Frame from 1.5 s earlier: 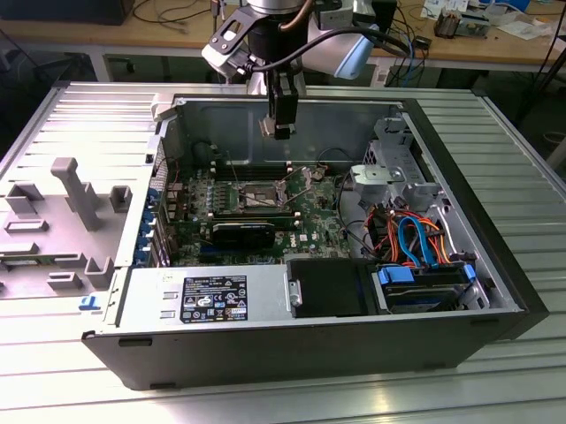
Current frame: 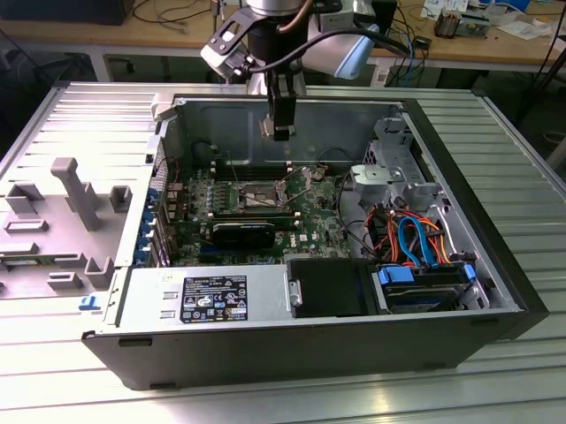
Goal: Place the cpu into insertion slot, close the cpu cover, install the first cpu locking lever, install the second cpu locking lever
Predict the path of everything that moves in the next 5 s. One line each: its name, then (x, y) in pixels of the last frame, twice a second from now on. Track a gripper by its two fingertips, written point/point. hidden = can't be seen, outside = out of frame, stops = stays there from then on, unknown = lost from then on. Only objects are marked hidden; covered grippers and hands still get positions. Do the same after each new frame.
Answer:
silver CPU chip: (278, 128) (278, 129) (278, 129) (278, 130) (279, 131) (276, 134) (274, 137) (272, 140) stops
gripper: (281, 140)/(277, 121) (281, 140)/(277, 122) (281, 140)/(277, 122) (281, 141)/(277, 122) (280, 142)/(278, 124) (278, 144)/(277, 126) (273, 149)/(272, 131) (271, 153)/(269, 134) stops

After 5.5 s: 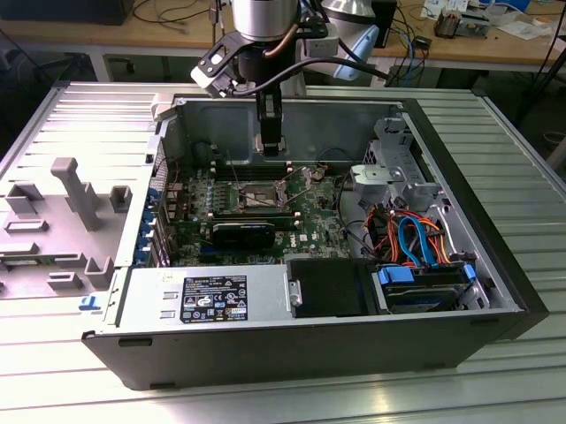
silver CPU chip: (271, 143) (270, 148) (269, 151) (269, 153) (269, 153) (269, 153) (269, 154) (269, 154) (268, 158) (266, 162) (265, 168)
gripper: (271, 154)/(269, 135) (270, 159)/(269, 141) (269, 164)/(268, 145) (269, 164)/(268, 146) (269, 164)/(268, 146) (269, 165)/(268, 147) (269, 165)/(268, 147) (269, 165)/(268, 147) (269, 167)/(268, 149) (268, 172)/(267, 154) (267, 177)/(265, 159)

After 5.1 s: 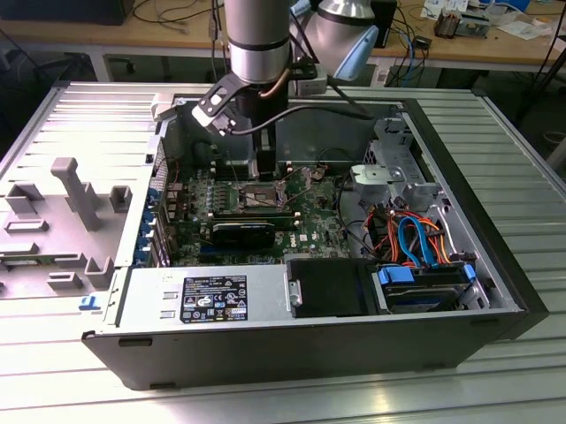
silver CPU chip: (264, 169) (263, 173) (262, 178) (262, 184) (261, 187) (261, 189) stops
gripper: (266, 179)/(264, 161) (265, 184)/(263, 166) (264, 190)/(262, 172) (264, 194)/(262, 176) (263, 197)/(262, 179) (262, 201)/(261, 183) stops

